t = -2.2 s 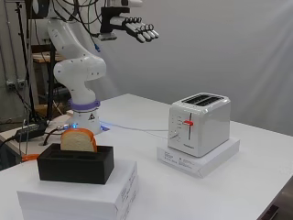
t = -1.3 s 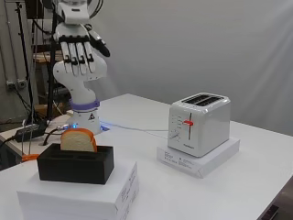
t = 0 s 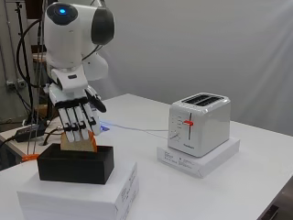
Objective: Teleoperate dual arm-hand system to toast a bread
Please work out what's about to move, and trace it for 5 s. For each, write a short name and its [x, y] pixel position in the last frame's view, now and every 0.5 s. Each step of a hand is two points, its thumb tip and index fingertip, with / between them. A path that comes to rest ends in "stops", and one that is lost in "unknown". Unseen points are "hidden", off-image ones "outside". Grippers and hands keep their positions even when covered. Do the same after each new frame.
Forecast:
slice of bread: [79, 150] [79, 151] [84, 138] [113, 110] [167, 92] [210, 78] [206, 82] [205, 88] [207, 90] [208, 94] [206, 103]
five-fingered robot hand: [104, 111]/[97, 134] [91, 128]/[80, 152] [86, 120]/[79, 135] [112, 92]/[110, 100] [164, 77]/[170, 83] [204, 66]/[217, 71] [201, 70]/[213, 75] [200, 75]/[212, 81] [202, 78]/[215, 83] [211, 68]/[228, 73] [215, 68]/[237, 72]

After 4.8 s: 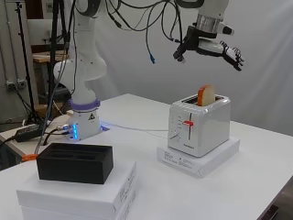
slice of bread: [206, 103] [206, 103] [206, 103] [206, 104] [206, 107] [209, 104] [209, 104] [208, 105] [209, 105] [212, 98] [212, 100]
red toaster lever: [188, 123] [188, 123] [188, 123] hidden [188, 131] [191, 123] hidden hidden [194, 126] [201, 117] [203, 120]
five-fingered robot hand: [221, 56]/[244, 61] [201, 88]/[224, 91] [173, 119]/[195, 123] [175, 125]/[199, 131] [174, 132]/[197, 140] [179, 129]/[197, 138] [186, 115]/[204, 124] [192, 121]/[211, 132] [179, 137]/[194, 150] [190, 126]/[207, 136] [191, 125]/[210, 134]

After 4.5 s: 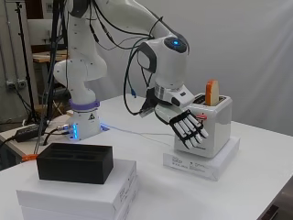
slice of bread: [212, 98] [212, 100] [212, 103] [212, 104] [213, 110] [213, 107] [213, 101] [213, 102] [213, 103] [213, 103] [213, 109]
red toaster lever: [201, 117] [203, 120] [204, 124] hidden [206, 136] [204, 128] [204, 123] [205, 123] [205, 125] hidden hidden
five-fingered robot hand: [190, 126]/[207, 136] [191, 125]/[210, 134] [192, 125]/[214, 132] [194, 127]/[218, 134] [192, 137]/[211, 149] [187, 141]/[204, 155] [192, 134]/[210, 146] [194, 133]/[214, 144] [185, 124]/[205, 132] [193, 127]/[217, 135] [193, 138]/[218, 148]

